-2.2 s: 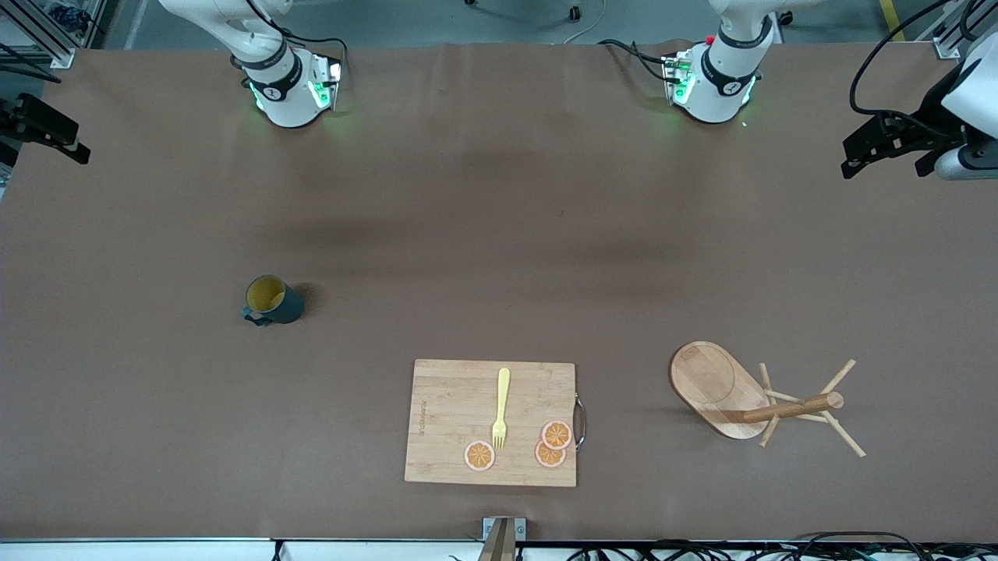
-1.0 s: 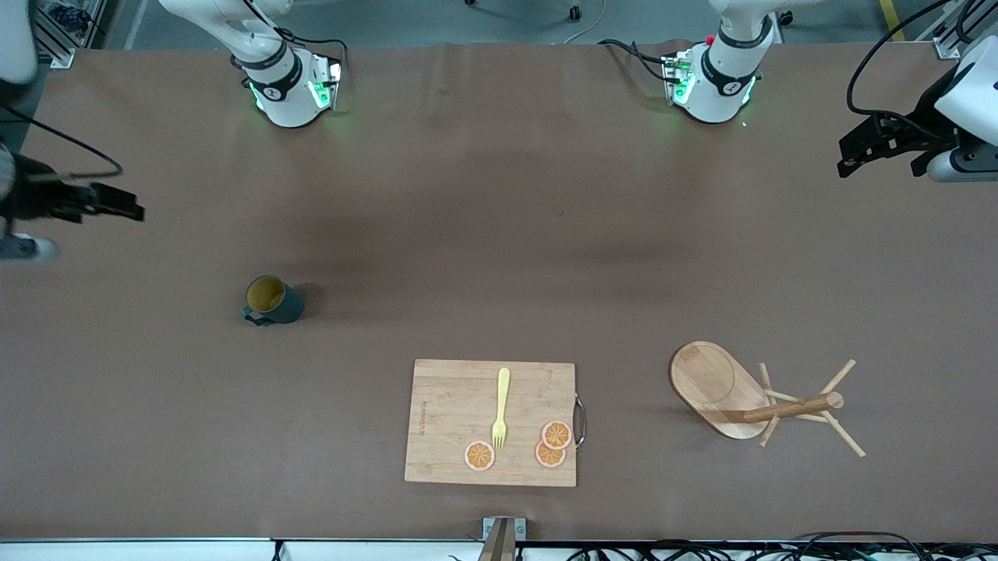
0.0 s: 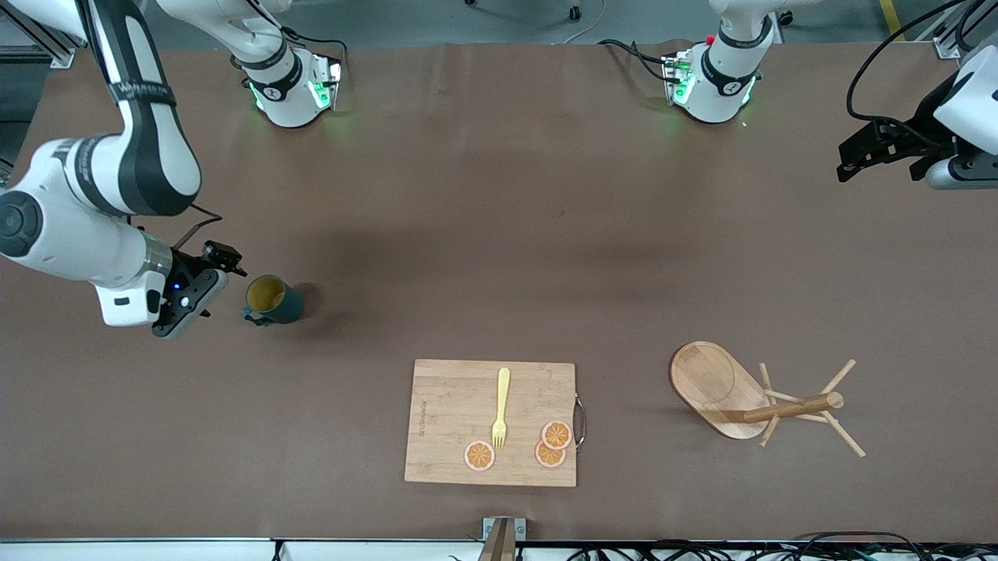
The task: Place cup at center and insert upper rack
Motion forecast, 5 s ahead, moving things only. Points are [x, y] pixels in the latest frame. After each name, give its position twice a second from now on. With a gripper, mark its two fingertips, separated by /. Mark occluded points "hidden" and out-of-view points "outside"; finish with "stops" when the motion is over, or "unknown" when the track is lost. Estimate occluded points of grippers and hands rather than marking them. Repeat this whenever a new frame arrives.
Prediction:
dark teal mug: [273, 301] [273, 301] [276, 301] [279, 296] [282, 292] [359, 267] [424, 253] [486, 241] [534, 233] stops
robot's left gripper: [842, 177]/[909, 175] [846, 177]/[913, 175] [847, 178]/[914, 176] [842, 174]/[908, 173] [843, 174]/[909, 172] [841, 178]/[906, 176] [837, 183]/[902, 181] [817, 209]/[879, 209] [789, 254]/[845, 250] [702, 267]/[751, 250] [646, 251]/[688, 223]
robot's right gripper: [206, 311]/[240, 274] [226, 335]/[254, 297] [240, 337]/[265, 302] [256, 328]/[268, 311] [266, 308]/[267, 306] [335, 280]/[336, 279] [430, 235]/[432, 235] [495, 214]/[496, 214] [518, 229]/[519, 229] [520, 232]/[529, 235] [492, 232]/[529, 245]

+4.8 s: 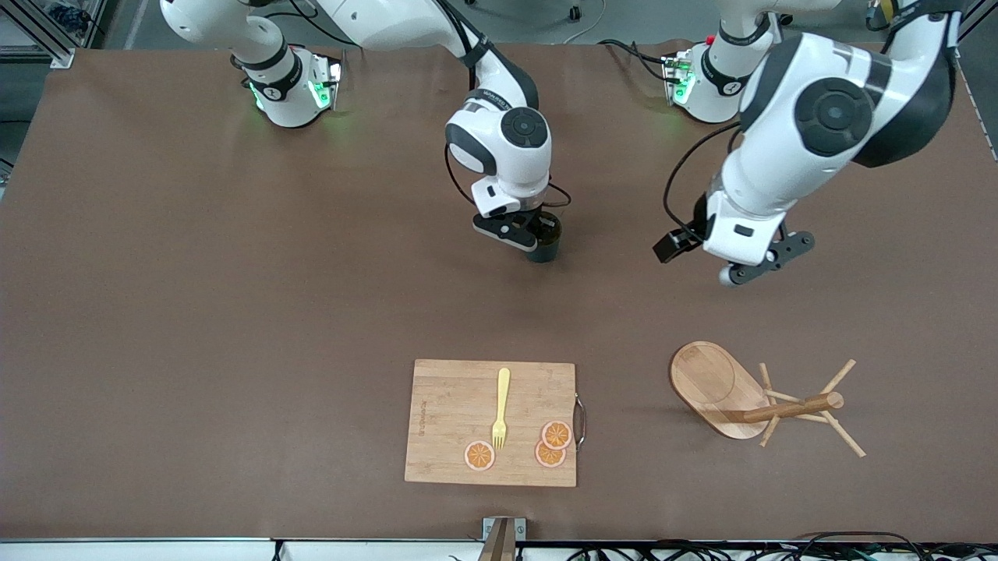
dark teal mug: [540, 238] [538, 240] [538, 240] [538, 240] [538, 240] [538, 240] [538, 240] [538, 240] [538, 241] [535, 251] [550, 263]
robot's left gripper: [666, 257]/[712, 234] [623, 240]/[662, 208] [579, 212]/[617, 180] [525, 206]/[556, 172] [496, 186]/[525, 156] [499, 215]/[527, 190] [510, 221]/[537, 200] [513, 228]/[536, 212] [520, 230]/[533, 221] [517, 240]/[523, 235] [527, 249]/[533, 242]
robot's right gripper: [509, 232]/[534, 242] [455, 245]/[499, 256] [351, 279]/[400, 282] [199, 277]/[253, 271] [87, 242]/[145, 241] [47, 239]/[108, 239] [58, 225]/[119, 225] [51, 214]/[113, 213] [40, 193]/[103, 192] [20, 161]/[87, 160] [14, 151]/[82, 151]

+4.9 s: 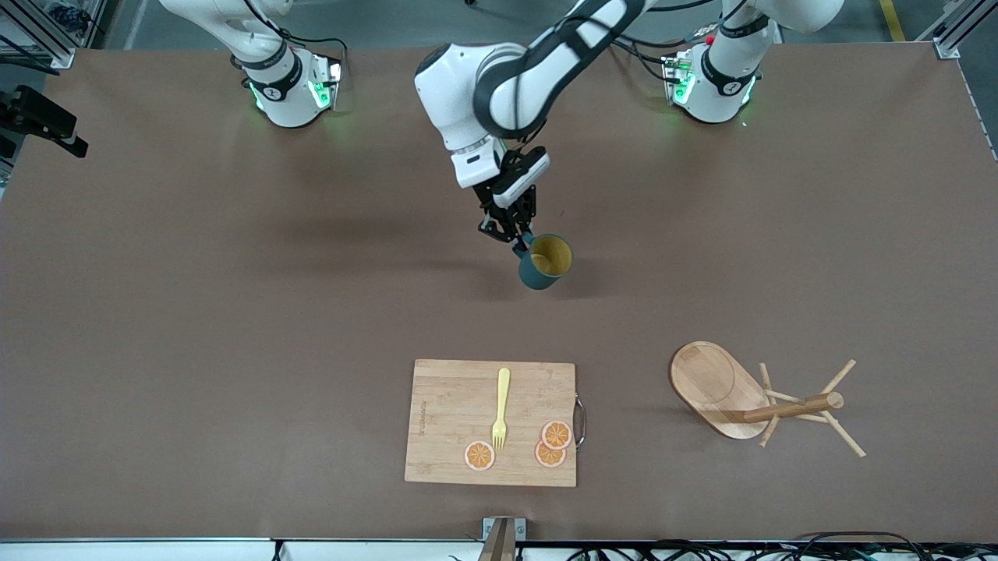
dark teal mug: [544, 262] [589, 273] [633, 284] [671, 301] [697, 326] [723, 351] [742, 369] [760, 383] [767, 390] [768, 393] [773, 400]
robot's left gripper: [524, 249]/[530, 242] [577, 249]/[584, 241] [636, 268]/[643, 259] [674, 286]/[680, 276] [702, 312]/[704, 302] [747, 346]/[745, 334] [764, 369]/[761, 357] [787, 379]/[782, 367] [796, 387]/[791, 375] [794, 389]/[789, 377] [804, 399]/[791, 369]

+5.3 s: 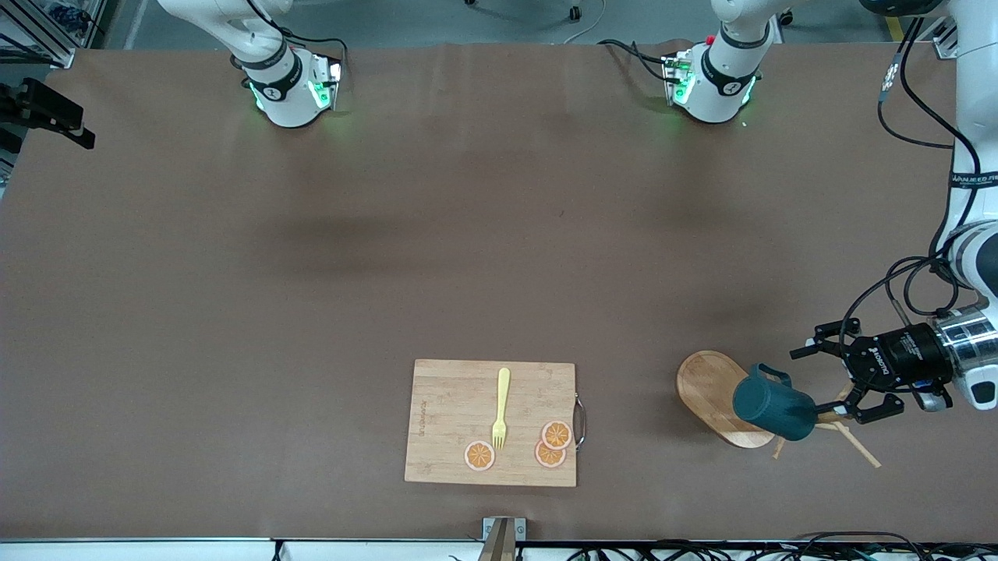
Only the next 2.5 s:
robot's left gripper: [816, 410]/[794, 359] [813, 414]/[788, 358] [783, 381]/[776, 330] [781, 292]/[820, 262] [834, 225]/[897, 212] [841, 174]/[906, 168]

